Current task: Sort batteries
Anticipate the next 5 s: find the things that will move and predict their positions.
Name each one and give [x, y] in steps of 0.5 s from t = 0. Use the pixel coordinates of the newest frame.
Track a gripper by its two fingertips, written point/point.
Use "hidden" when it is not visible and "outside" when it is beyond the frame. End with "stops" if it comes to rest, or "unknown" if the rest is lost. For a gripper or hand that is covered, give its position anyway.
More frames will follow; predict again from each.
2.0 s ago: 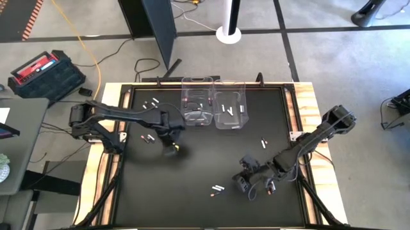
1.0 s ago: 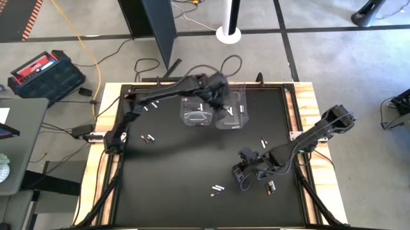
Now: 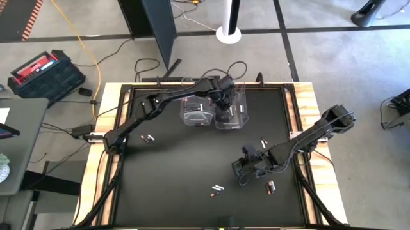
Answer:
white battery: [230, 112] [231, 112] [233, 111] [234, 110] [237, 108] stops
left gripper: [225, 111]/[228, 109] [219, 113]/[221, 110] [213, 115]/[215, 111] [208, 118]/[208, 112] [197, 146]/[196, 140] [193, 152]/[192, 146] [191, 154]/[191, 148] [190, 156]/[189, 149] [187, 163]/[187, 154] [188, 193]/[188, 185] [205, 203]/[205, 195]
right gripper: [233, 166]/[232, 164] [235, 170]/[234, 168] [237, 174]/[236, 172] [239, 178]/[238, 176] [241, 180]/[239, 177] [239, 180]/[238, 176] [235, 178]/[235, 175] [233, 177]/[233, 173] [237, 176]/[238, 172] [248, 189]/[248, 185] [256, 195]/[256, 190]

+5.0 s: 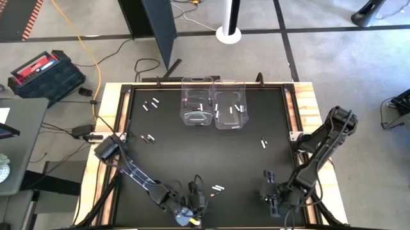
left gripper: [205, 203]/[205, 195] [212, 198]/[211, 191] [212, 197]/[211, 192] [213, 197]/[212, 192] [214, 197]/[213, 192] [215, 195]/[213, 192] [215, 196]/[213, 192] [215, 195]/[214, 191] [213, 167]/[212, 164] [203, 119]/[203, 116] [195, 105]/[197, 102]
right gripper: [256, 195]/[256, 190] [261, 197]/[262, 193] [263, 197]/[263, 193] [263, 197]/[263, 193] [263, 197]/[264, 193] [263, 197]/[264, 193] [263, 197]/[264, 193] [263, 197]/[264, 193] [261, 197]/[262, 192] [255, 192]/[255, 188] [247, 183]/[248, 179]

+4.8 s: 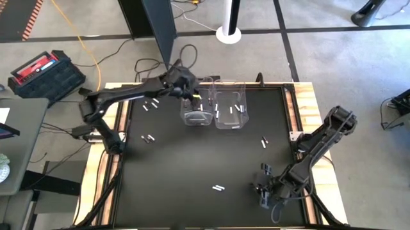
left gripper: [195, 102]/[197, 99] [195, 109]/[197, 105] [195, 111]/[198, 107] [196, 106]/[199, 101] [197, 108]/[199, 103] [197, 140]/[196, 134] [201, 160]/[199, 154] [207, 173]/[206, 167] [212, 185]/[212, 179] [212, 190]/[214, 183] [213, 193]/[215, 186]
right gripper: [250, 188]/[251, 183] [241, 176]/[242, 172] [239, 172]/[240, 168] [239, 172]/[240, 168] [240, 173]/[241, 170] [244, 181]/[244, 177] [246, 185]/[246, 181] stops

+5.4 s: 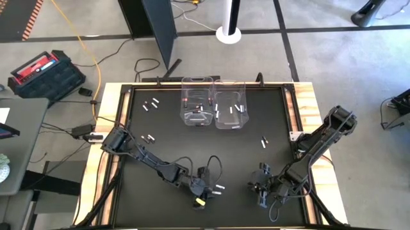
white battery: [220, 187] [220, 187] [220, 187] [221, 186] [221, 185] [223, 182] stops
left gripper: [213, 195]/[215, 188] [213, 197]/[215, 190] [214, 198]/[216, 190] [215, 197]/[217, 187] [217, 196]/[219, 185] [219, 194]/[220, 185] [219, 192]/[219, 187] [220, 191]/[220, 187] [223, 182]/[222, 179] [225, 146]/[226, 143] [228, 110]/[231, 107]
right gripper: [247, 187]/[248, 183] [247, 187]/[248, 183] [247, 187]/[248, 183] [247, 187]/[248, 183] [248, 188]/[249, 184] [248, 188]/[249, 184] [248, 188]/[249, 184] [248, 188]/[249, 184] [248, 188]/[249, 184] [243, 179]/[244, 175] [238, 169]/[240, 165]

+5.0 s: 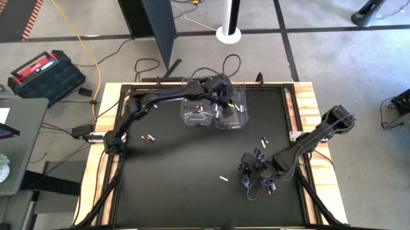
left gripper: [228, 110]/[231, 107] [227, 112]/[229, 109] [227, 112]/[229, 108] [227, 112]/[230, 106] [227, 107]/[231, 102] [227, 136]/[230, 131] [225, 166]/[227, 160] [204, 168]/[204, 162] [187, 166]/[187, 160] [182, 164]/[182, 158] [182, 164]/[182, 158]
right gripper: [238, 169]/[240, 165] [238, 167]/[240, 164] [237, 164]/[239, 160] [237, 164]/[239, 160] [239, 170]/[241, 166] [247, 181]/[248, 177] [252, 188]/[254, 184] [244, 183]/[245, 179] [236, 176]/[238, 169] [229, 175]/[233, 168] [224, 181]/[227, 173]

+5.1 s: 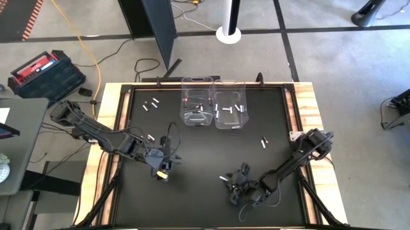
white battery: [224, 179] [223, 176] [223, 176] [228, 168] [229, 139] [221, 110] [215, 105] [218, 107] stops
left gripper: [182, 164]/[182, 158] [182, 160]/[182, 155] [183, 159]/[183, 153] [184, 158]/[184, 153] [184, 149]/[184, 143] [184, 132]/[183, 127] [184, 124]/[183, 119] stops
right gripper: [223, 182]/[226, 174] [222, 179]/[224, 174] [222, 178]/[224, 174] [226, 170]/[228, 166] [228, 141]/[230, 137] [220, 111]/[223, 108] [214, 106]/[217, 103] [217, 108]/[219, 105] [217, 108]/[219, 104] [217, 109]/[219, 103] [217, 107]/[219, 101]

